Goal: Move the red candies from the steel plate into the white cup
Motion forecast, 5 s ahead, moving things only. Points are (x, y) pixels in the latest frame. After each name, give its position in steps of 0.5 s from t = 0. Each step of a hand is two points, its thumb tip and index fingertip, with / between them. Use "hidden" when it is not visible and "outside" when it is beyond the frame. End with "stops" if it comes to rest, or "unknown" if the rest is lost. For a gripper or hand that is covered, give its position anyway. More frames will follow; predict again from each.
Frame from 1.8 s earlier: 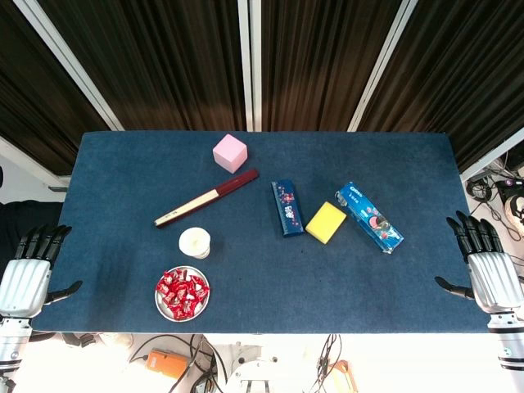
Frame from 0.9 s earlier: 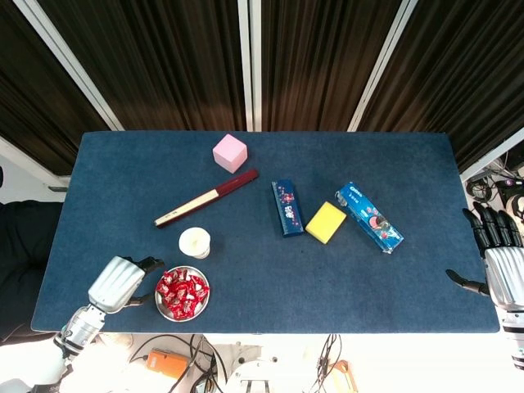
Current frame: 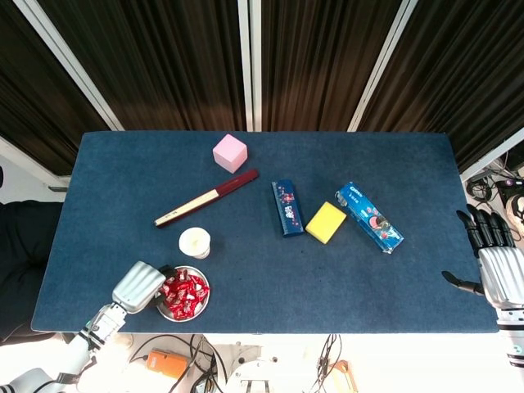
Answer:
red wrapped candy: (165, 288) (165, 282) (175, 262) (191, 238) (194, 240) (200, 246) stops
red wrapped candy: (178, 285) (178, 285) (178, 285) (178, 285) (178, 285) (178, 285) (178, 285) (178, 285) (178, 284) (175, 276) (185, 252)
left robot hand: (164, 297)/(174, 274) (167, 288)/(173, 271) (180, 267)/(182, 254) (195, 244)/(198, 228) (181, 247)/(186, 223) (151, 261)/(156, 229) (171, 291)/(180, 269) (178, 295)/(186, 273) (179, 293)/(185, 276) (177, 284)/(184, 269) (184, 260)/(188, 245)
right robot hand: (442, 272)/(457, 211) (444, 270)/(459, 209) (447, 269)/(465, 208) (449, 269)/(468, 207) (448, 268)/(466, 206) (450, 265)/(470, 203) (446, 267)/(464, 205) stops

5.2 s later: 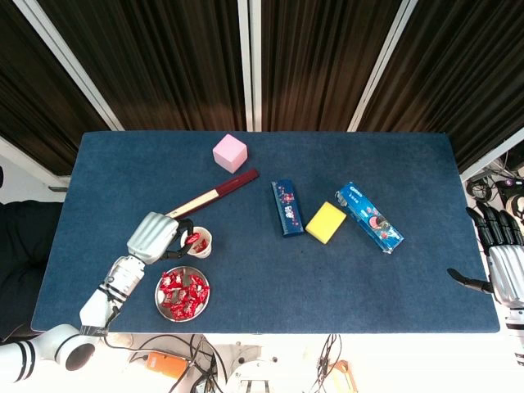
red wrapped candy: (177, 279) (177, 279) (177, 279) (177, 279) (176, 279) (173, 279) (173, 270) (184, 253) (194, 245) stops
left robot hand: (189, 246)/(191, 231) (187, 245)/(191, 228) (165, 263)/(169, 244) (175, 288)/(183, 268) (178, 288)/(184, 270) (179, 284)/(183, 272) (180, 275)/(182, 265) (188, 256)/(190, 245) (191, 244)/(194, 231) (174, 258)/(179, 237) (187, 284)/(196, 266)

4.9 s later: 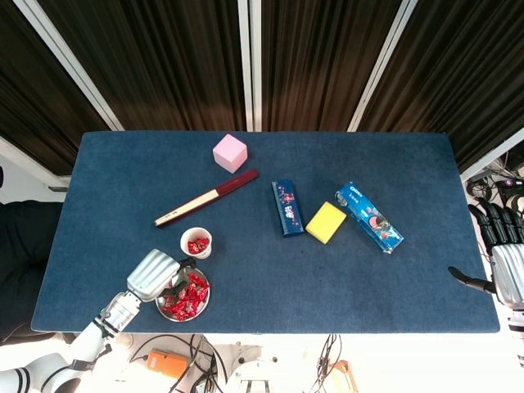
red wrapped candy: (196, 281) (196, 281) (196, 279) (193, 274) (189, 253) (194, 238) stops
left robot hand: (186, 284)/(195, 265) (189, 282)/(198, 269) (193, 284)/(199, 271) (192, 280)/(199, 268) (190, 260)/(195, 247) (195, 243)/(199, 231) (181, 252)/(188, 232) (184, 279)/(194, 259) (188, 296)/(199, 277) (184, 295)/(192, 278) (183, 295)/(191, 279)

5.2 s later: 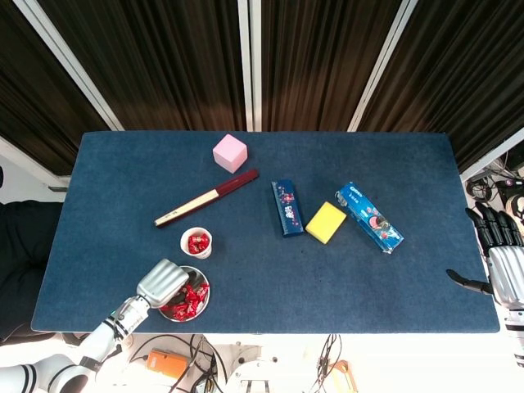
red wrapped candy: (185, 290) (183, 289) (187, 261) (195, 244) stops
red wrapped candy: (202, 292) (202, 289) (201, 288) (201, 288) (201, 288) (201, 288) (201, 288) (201, 288) (199, 285) (197, 265) (195, 241)
red wrapped candy: (177, 305) (175, 303) (173, 296) (173, 294) (173, 294) (173, 294) hidden hidden hidden (173, 294) (173, 294)
left robot hand: (184, 295)/(193, 279) (187, 293)/(194, 278) (187, 266)/(191, 253) (187, 246)/(191, 231) (189, 260)/(196, 242) (193, 288)/(202, 268) (195, 296)/(204, 276) (196, 296)/(205, 279) (194, 291)/(202, 276) (192, 272)/(197, 258) (190, 247)/(195, 233)

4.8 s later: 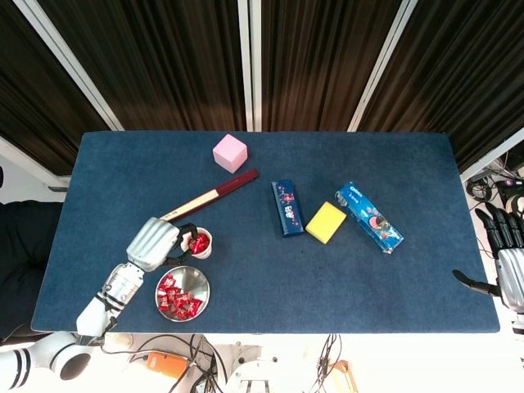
red wrapped candy: (167, 283) (167, 283) (167, 283) (168, 283) (169, 284) (168, 284) (169, 281) (177, 264) (192, 237) (202, 233) (202, 233)
left robot hand: (191, 251)/(195, 237) (188, 242)/(194, 227) (173, 253)/(178, 229) (165, 282)/(177, 258) (163, 294)/(177, 271) (163, 292)/(175, 273) (164, 289)/(173, 273) (174, 271)/(180, 256) (189, 244)/(194, 230) (179, 253)/(189, 222) (169, 288)/(178, 268)
right robot hand: (453, 271)/(475, 210) (451, 269)/(473, 209) (451, 270)/(472, 207) (448, 271)/(469, 209) (447, 272)/(468, 210) (446, 272)/(467, 210) (445, 272)/(466, 210) (446, 271)/(467, 209) (446, 269)/(467, 207) (442, 266)/(461, 204) (437, 266)/(454, 204)

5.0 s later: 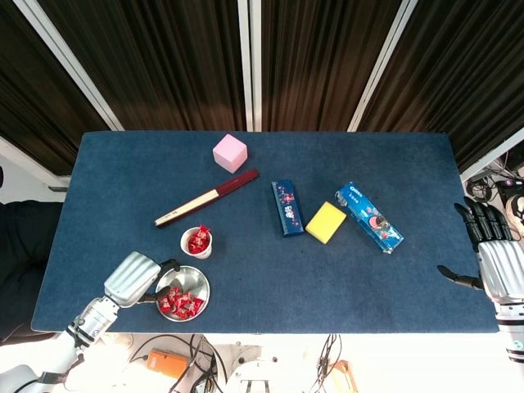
red wrapped candy: (183, 299) (183, 298) (184, 299) (184, 297) (183, 296) (182, 266) (187, 242) stops
left robot hand: (169, 288)/(178, 268) (183, 303)/(193, 284) (178, 305)/(188, 285) (188, 305)/(192, 287) (185, 302)/(188, 287) (184, 272)/(185, 257) (187, 248)/(188, 234) (189, 254)/(190, 231) (165, 275)/(165, 250) (167, 291)/(170, 268) (169, 300)/(175, 279)

